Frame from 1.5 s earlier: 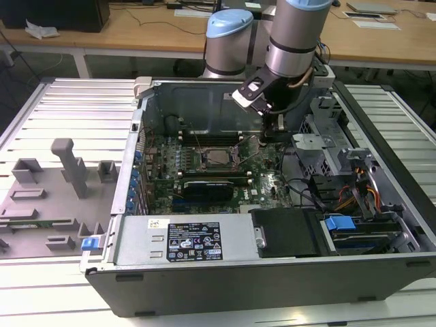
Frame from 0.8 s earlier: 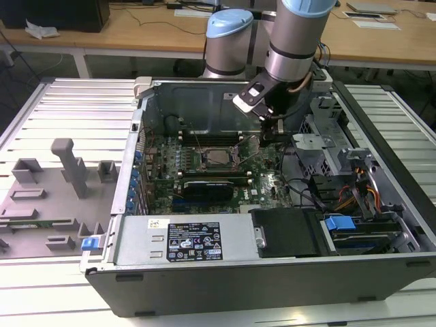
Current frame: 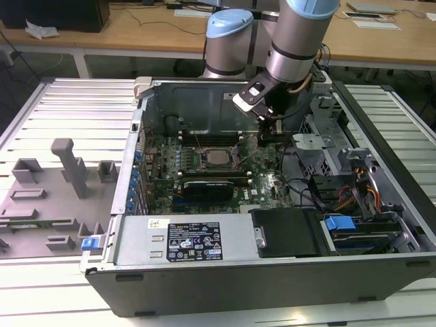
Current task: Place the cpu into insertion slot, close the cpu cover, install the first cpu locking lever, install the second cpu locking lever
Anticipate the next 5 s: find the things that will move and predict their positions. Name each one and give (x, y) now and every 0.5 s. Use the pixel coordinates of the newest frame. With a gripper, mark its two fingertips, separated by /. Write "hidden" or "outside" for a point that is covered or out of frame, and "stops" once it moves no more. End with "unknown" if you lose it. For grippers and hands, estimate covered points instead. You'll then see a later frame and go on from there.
metal CPU socket cover: (247, 148) (244, 147) (242, 147) (240, 146) (237, 145) (234, 145) (230, 147) (223, 153) (220, 156) stops
gripper: (260, 144)/(260, 143) (258, 143)/(257, 143) (248, 142)/(248, 142) (238, 141)/(238, 141) (238, 142)/(238, 141) (233, 144)/(233, 144) (230, 146)/(230, 146) (227, 148)/(227, 148) (224, 149)/(224, 149) (220, 151)/(220, 150) (219, 151)/(219, 151)

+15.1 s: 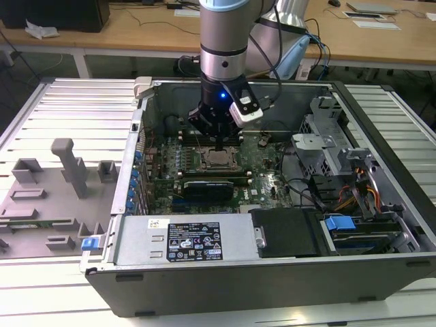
gripper: (219, 149)/(219, 149) (219, 149)/(219, 149) (219, 149)/(219, 149) (219, 148)/(219, 148) (220, 145)/(219, 145) (220, 142)/(220, 142) (212, 142)/(212, 142) (204, 141)/(204, 141) (198, 140)/(198, 140) (194, 140)/(193, 140) (191, 139)/(191, 139)

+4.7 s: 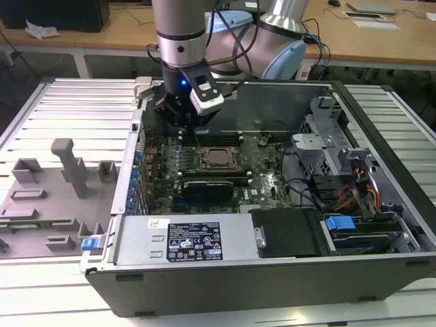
metal CPU locking lever: (196, 138) (197, 138) (197, 138) (198, 138) (198, 138) (202, 138) (212, 141) stops
gripper: (192, 140)/(192, 140) (190, 138)/(190, 138) (188, 134)/(188, 134) (188, 130)/(188, 130) (189, 129)/(189, 129) (198, 130)/(197, 130) (206, 130)/(206, 130) (210, 130)/(210, 130) (215, 128)/(215, 128) (215, 132)/(215, 132) (218, 136)/(218, 136)

